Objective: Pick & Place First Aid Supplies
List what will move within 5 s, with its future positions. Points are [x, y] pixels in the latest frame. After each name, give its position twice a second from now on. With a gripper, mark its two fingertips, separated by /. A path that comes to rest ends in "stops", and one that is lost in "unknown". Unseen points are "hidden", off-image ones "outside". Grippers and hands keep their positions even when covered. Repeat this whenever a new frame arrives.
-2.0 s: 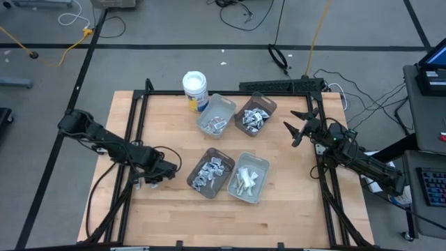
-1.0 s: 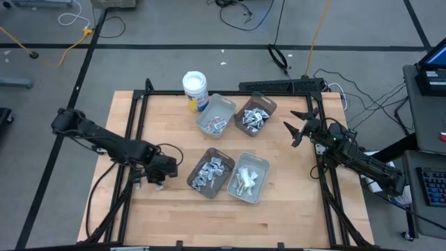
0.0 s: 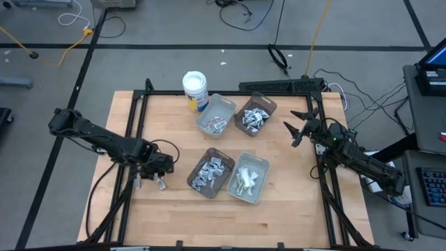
small silver packet: [157, 178] [158, 177] hidden hidden hidden [206, 122] [211, 124] [211, 124] hidden [213, 123] [213, 123]
robot's left gripper: [153, 180]/[159, 179] [151, 177]/[159, 175] [154, 176]/[156, 176] [154, 174]/[155, 174] [171, 153]/[171, 153] [200, 124]/[200, 124] [212, 121]/[212, 121] [210, 119]/[216, 122] [202, 119]/[210, 121] [181, 143]/[190, 145] [162, 168]/[171, 169]

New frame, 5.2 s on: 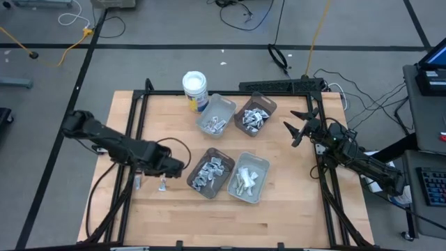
small silver packet: [162, 185] [162, 185] [162, 185] [161, 185] [163, 173] [181, 147] [199, 125] [209, 121] [211, 123] stops
robot's left gripper: [157, 174]/[166, 175] [158, 183]/[168, 183] [156, 181]/[164, 181] [160, 182]/[161, 182] [163, 173]/[163, 173] [178, 147]/[178, 147] [199, 122]/[200, 122] [210, 118]/[211, 118] [209, 119]/[214, 121] [205, 114]/[215, 117] [195, 126]/[205, 129]

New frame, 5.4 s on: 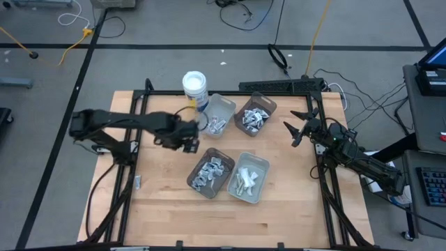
small silver packet: [137, 182] hidden hidden hidden [138, 182] [141, 184] [147, 186] [151, 184] [163, 172] [181, 150] [199, 128]
robot's left gripper: [177, 147]/[188, 149] [153, 169]/[165, 172] [138, 181]/[150, 183] [132, 184]/[144, 186] [132, 181]/[144, 183] [139, 183]/[146, 185] [145, 185]/[146, 185] [152, 185]/[152, 185] [158, 173]/[158, 173] [180, 150]/[180, 150] [197, 125]/[197, 125]

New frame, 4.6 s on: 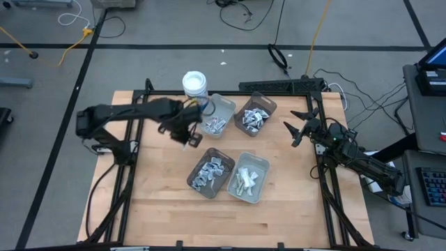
small silver packet: [185, 145] [202, 123] [211, 125] stops
robot's left gripper: [184, 145]/[184, 145] [201, 122]/[201, 122] [214, 119]/[214, 119] [210, 120]/[213, 122] [205, 111]/[212, 117] [193, 118]/[198, 126] [178, 122]/[180, 133] [171, 124]/[174, 136] [171, 127]/[173, 139] [171, 125]/[174, 137] [170, 121]/[174, 132]

